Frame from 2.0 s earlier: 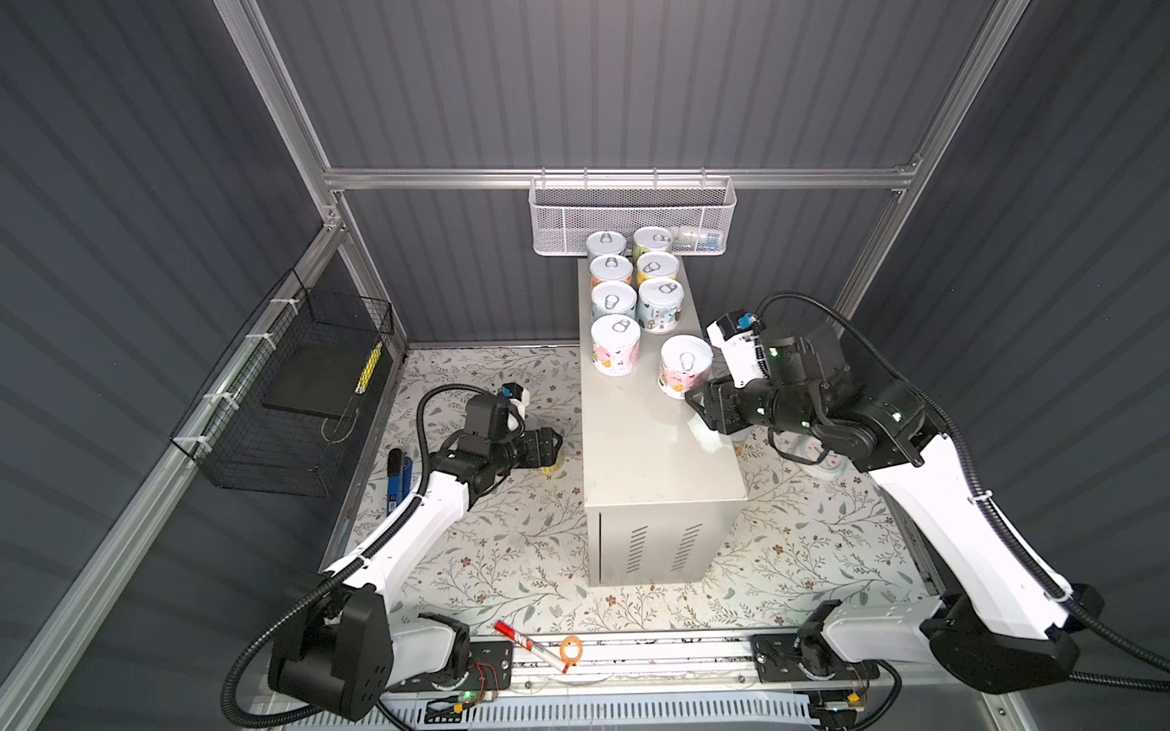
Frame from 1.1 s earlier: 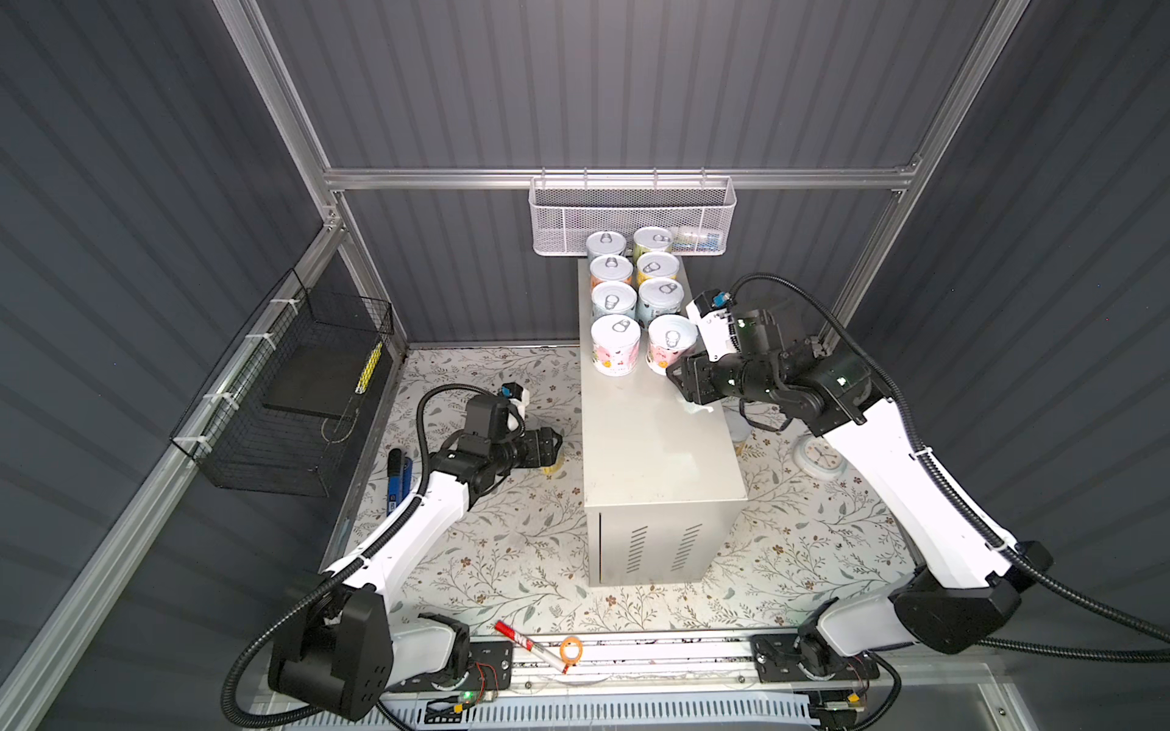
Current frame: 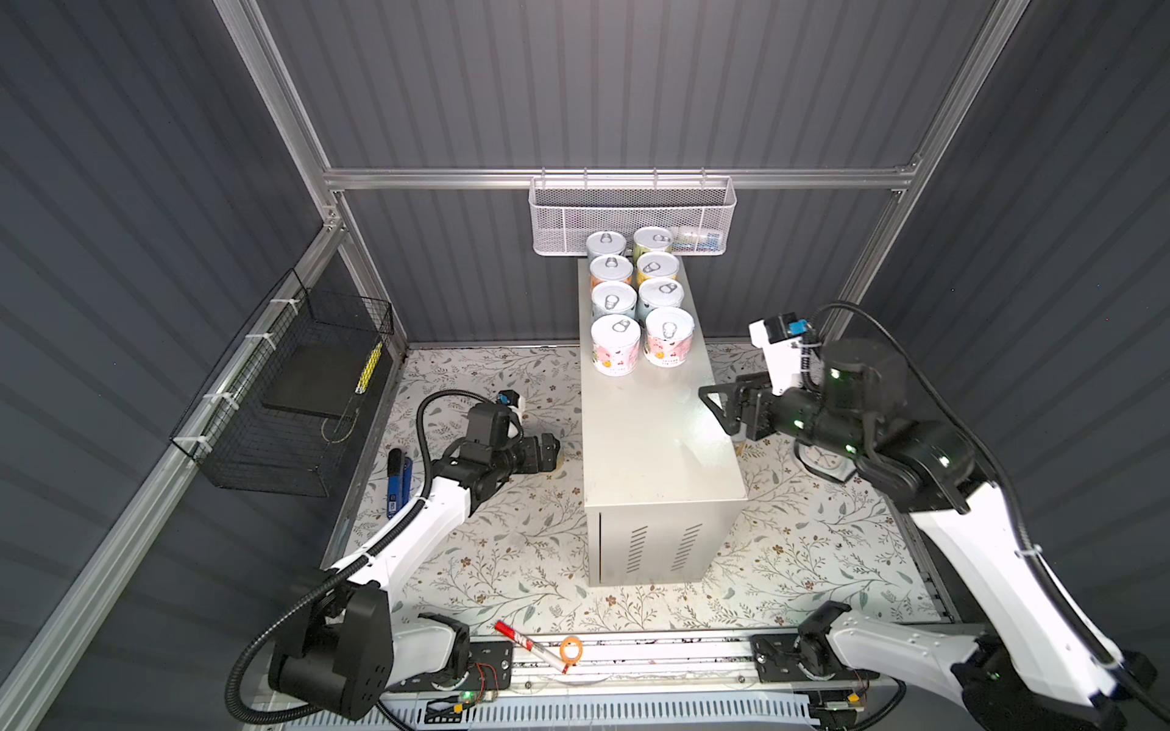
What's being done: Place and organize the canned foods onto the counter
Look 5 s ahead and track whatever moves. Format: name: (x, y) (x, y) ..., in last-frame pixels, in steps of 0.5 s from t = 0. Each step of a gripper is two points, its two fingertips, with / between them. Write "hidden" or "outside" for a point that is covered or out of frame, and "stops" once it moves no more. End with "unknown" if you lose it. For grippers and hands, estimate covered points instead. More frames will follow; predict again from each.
yellow-label can: hidden hidden hidden hidden hidden (527, 404) (526, 372) (578, 385) (604, 387) (616, 381) (623, 378)
robot's left gripper: (515, 446)/(558, 445) (523, 449)/(563, 447) (529, 457)/(566, 455) (534, 456)/(565, 456) (531, 460)/(563, 462) (508, 420)/(547, 424) (499, 379)/(543, 388) (554, 392)/(596, 411) (586, 390)/(626, 412) (599, 382)/(639, 403) (601, 377)/(641, 397)
robot's right gripper: (699, 392)/(734, 381) (702, 405)/(742, 396) (704, 404)/(744, 396) (706, 403)/(746, 395) (723, 399)/(765, 396) (736, 415)/(777, 418) (734, 415)/(774, 418) (736, 413)/(775, 417) (741, 416)/(782, 419) stops

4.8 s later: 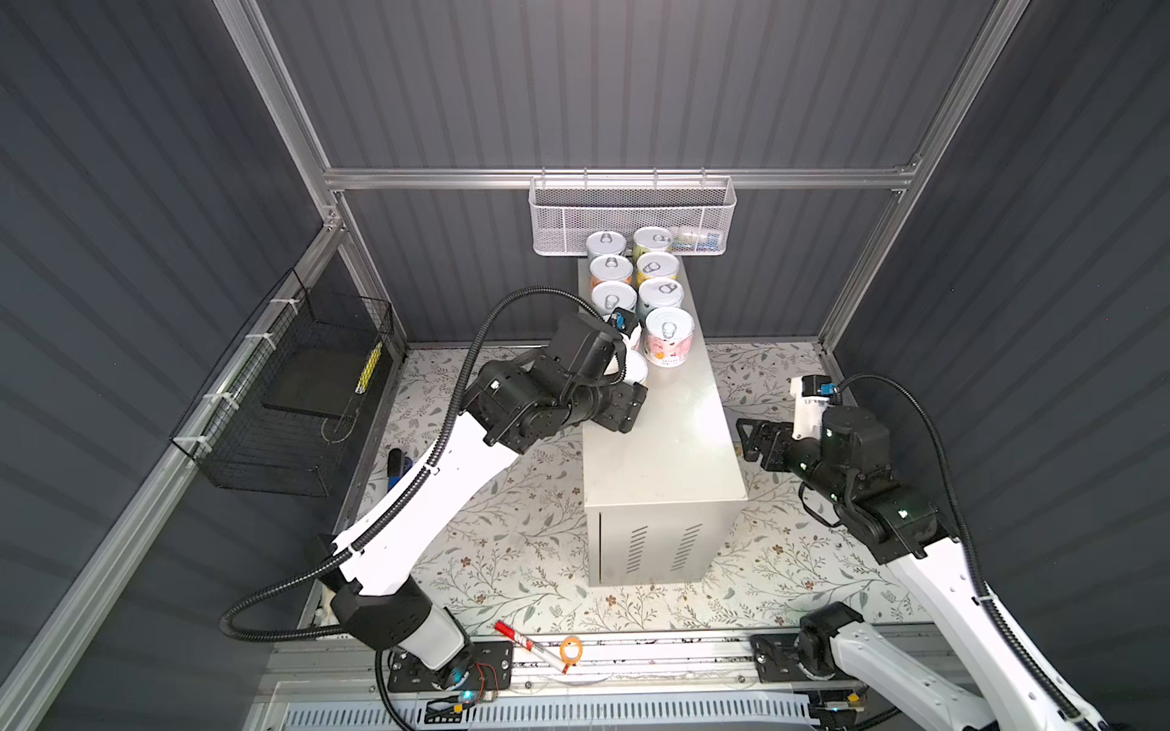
robot's left gripper: (602, 378)/(642, 399) (599, 377)/(640, 397) (592, 376)/(643, 404) (586, 383)/(637, 414) (566, 397)/(617, 429) (519, 411)/(576, 436) (502, 410)/(561, 425) (513, 408)/(565, 416) (512, 426)/(557, 425) (522, 427)/(561, 420) (525, 428)/(562, 420)
robot's right gripper: (739, 422)/(780, 425) (738, 422)/(779, 426) (733, 423)/(775, 426) (730, 422)/(772, 425) (730, 421)/(773, 425) (736, 412)/(782, 423) (740, 416)/(785, 429) (731, 421)/(774, 432) (721, 423)/(762, 435) (714, 424)/(754, 435) (711, 428)/(750, 440)

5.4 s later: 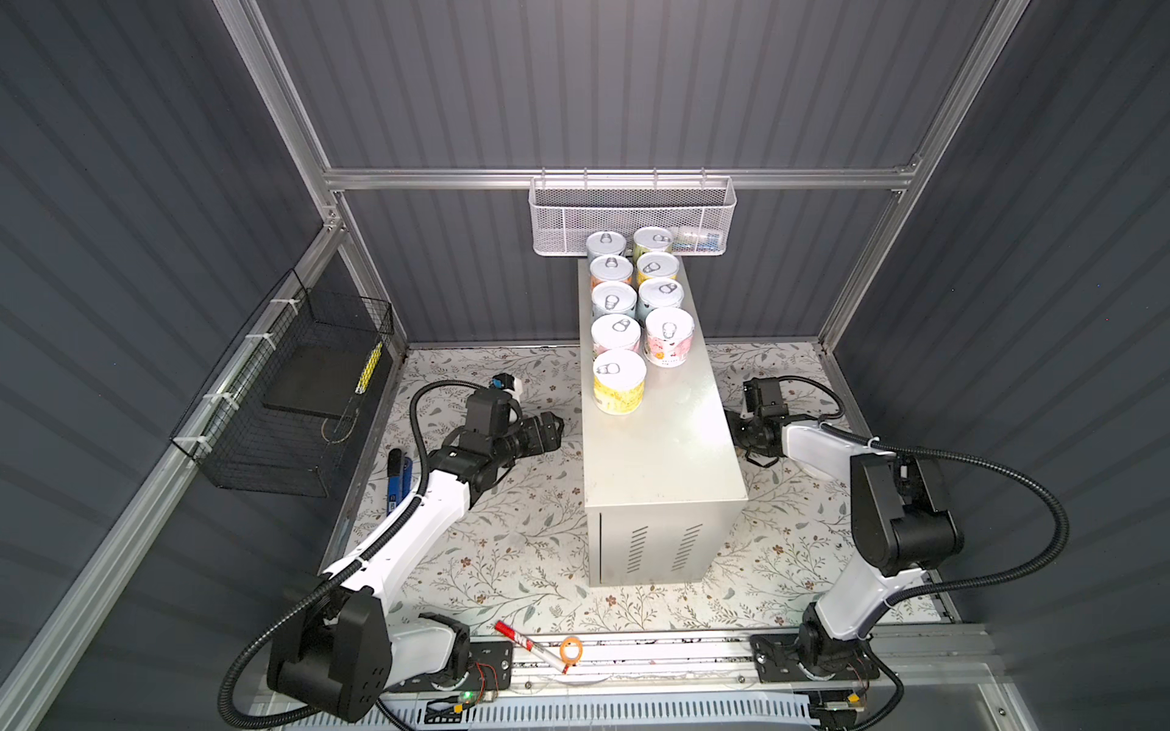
large orange and green can: hidden hidden hidden (742, 442) hidden hidden (750, 426) (769, 382) (742, 362) (700, 364) (695, 373)
robot's right gripper: (712, 427)/(749, 438) (715, 424)/(748, 432) (721, 424)/(754, 431) (722, 434)/(756, 439) (721, 446)/(754, 450) (719, 446)/(752, 449) (734, 408)/(770, 412) (759, 378)/(800, 375) (728, 362)/(767, 349) (683, 368)/(720, 349) (679, 379)/(716, 359)

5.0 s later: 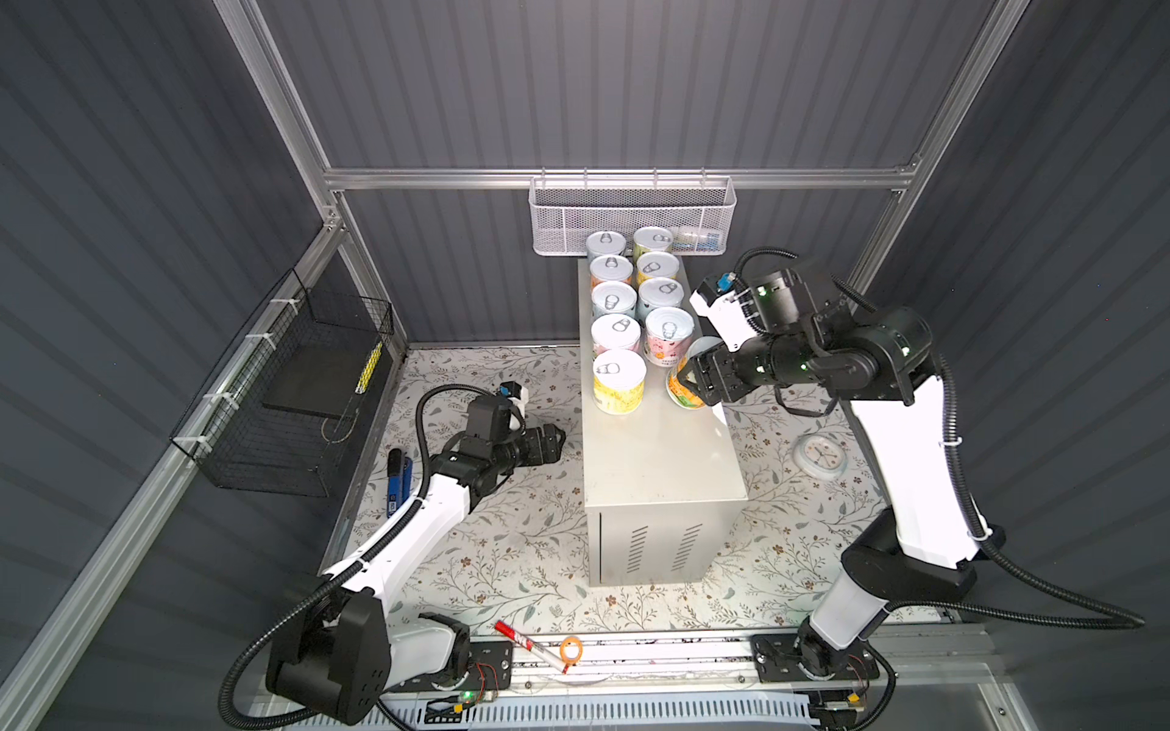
robot's left gripper: (527, 439)/(564, 436) (527, 438)/(565, 435) (527, 438)/(565, 436) (526, 438)/(565, 435) (526, 437)/(564, 434) (531, 419)/(569, 417) (531, 421)/(568, 419) (531, 421)/(568, 419) (532, 424)/(568, 422) (517, 426)/(560, 422) (473, 448)/(521, 438)
robot's right gripper: (679, 379)/(716, 359) (677, 375)/(714, 355) (668, 371)/(707, 350) (657, 361)/(705, 337) (715, 351)/(751, 333) (717, 379)/(751, 366) (694, 378)/(720, 364) (682, 376)/(705, 364) (677, 376)/(701, 365) (716, 390)/(760, 374) (735, 435)/(786, 431)

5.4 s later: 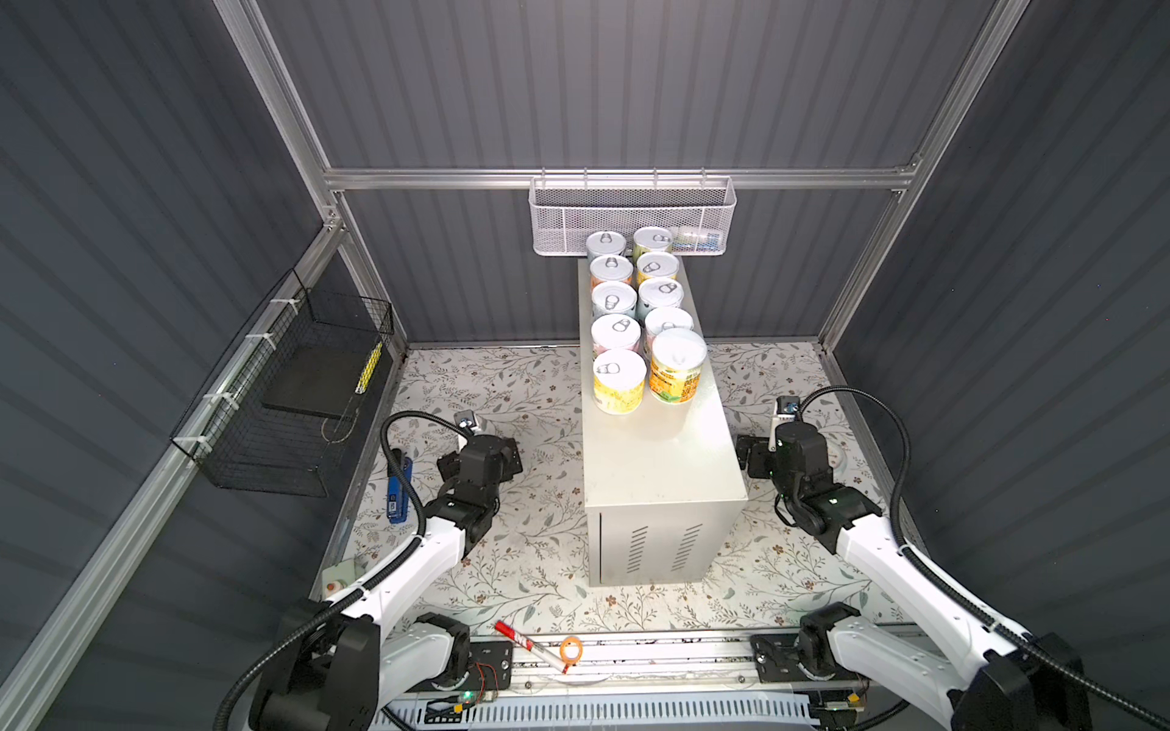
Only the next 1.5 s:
robot's right gripper: (741, 437)/(791, 439) (762, 459)/(812, 463) (770, 436)/(818, 443) (769, 430)/(815, 437)

